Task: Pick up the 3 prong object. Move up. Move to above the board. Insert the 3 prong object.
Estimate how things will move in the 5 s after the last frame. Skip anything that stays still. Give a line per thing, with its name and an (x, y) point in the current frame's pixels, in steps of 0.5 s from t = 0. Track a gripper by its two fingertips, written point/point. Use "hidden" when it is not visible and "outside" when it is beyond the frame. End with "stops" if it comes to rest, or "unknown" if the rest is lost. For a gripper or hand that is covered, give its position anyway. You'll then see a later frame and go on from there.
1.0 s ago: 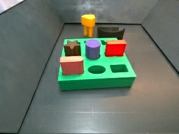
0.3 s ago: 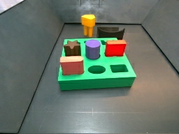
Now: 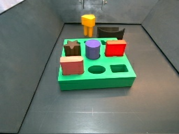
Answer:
orange three-prong object: (88, 24) (88, 24) (88, 24) (88, 24) (88, 24) (88, 24) (88, 24) (89, 22) (90, 16) (93, 6) (95, 1)
gripper: (102, 10)/(85, 9) (100, 15)/(83, 15) (97, 17)/(81, 17) (97, 21)/(81, 21) (96, 22)/(81, 23) (93, 23)/(84, 23) (92, 21)/(85, 22) (93, 22)/(86, 23) (94, 14)/(86, 15) (97, 1)/(90, 1) outside

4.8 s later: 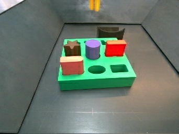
orange three-prong object: (95, 1) hidden hidden hidden hidden hidden hidden (86, 17) (89, 25) (90, 28) (90, 34)
gripper: outside outside outside outside outside outside outside (92, 13)/(82, 11) (95, 26)/(86, 24) (96, 27)/(86, 26) (95, 34)/(86, 33)

